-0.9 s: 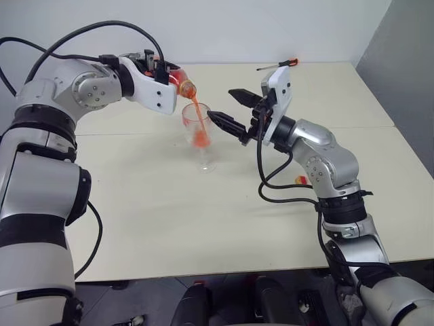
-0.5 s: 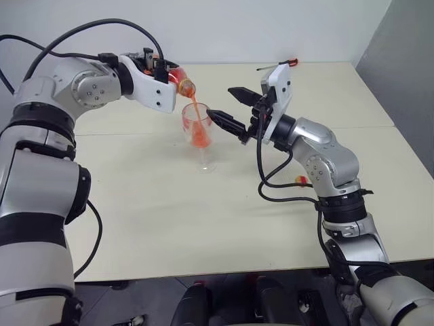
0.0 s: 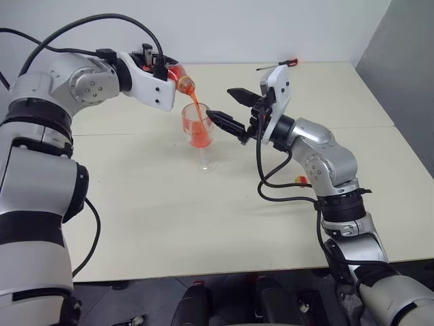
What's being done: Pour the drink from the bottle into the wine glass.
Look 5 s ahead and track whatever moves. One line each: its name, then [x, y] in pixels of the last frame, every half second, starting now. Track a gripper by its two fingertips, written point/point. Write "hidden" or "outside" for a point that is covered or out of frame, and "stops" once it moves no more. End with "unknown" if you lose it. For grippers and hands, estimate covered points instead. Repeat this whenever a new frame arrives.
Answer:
clear plastic bottle with red drink: [163, 71] [159, 70] [158, 69] [158, 68] [159, 65] [160, 63] [143, 55] [95, 101] [125, 164] [144, 168] [146, 169]
left gripper: [178, 62]/[165, 84] [174, 62]/[160, 82] [172, 62]/[158, 82] [169, 58]/[159, 80] [163, 53]/[161, 78] [158, 48]/[163, 77] [127, 45]/[159, 54] [78, 96]/[106, 96] [109, 157]/[134, 156] [130, 165]/[157, 165] [125, 184]/[157, 185]
right gripper: [206, 111]/[227, 90] [206, 112]/[226, 91] [205, 112]/[226, 91] [206, 113]/[227, 91] [206, 112]/[227, 91] [206, 112]/[227, 90] [211, 127]/[232, 104] [235, 191]/[253, 164] [225, 188]/[243, 161] [229, 191]/[246, 166] [234, 192]/[253, 167]

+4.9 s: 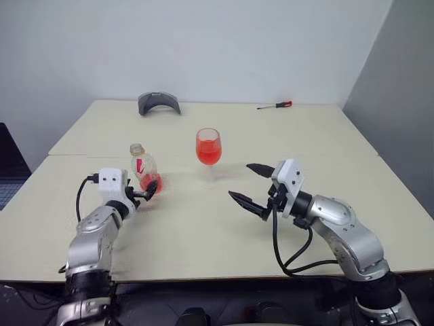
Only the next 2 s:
left gripper: [124, 179]/[156, 180] [128, 202]/[159, 203] [130, 201]/[160, 202] [132, 206]/[163, 206] [129, 209]/[164, 208]
right gripper: [229, 192]/[246, 165] [257, 192]/[280, 175] [258, 191]/[281, 175] [258, 195]/[281, 179] [269, 197]/[294, 184]

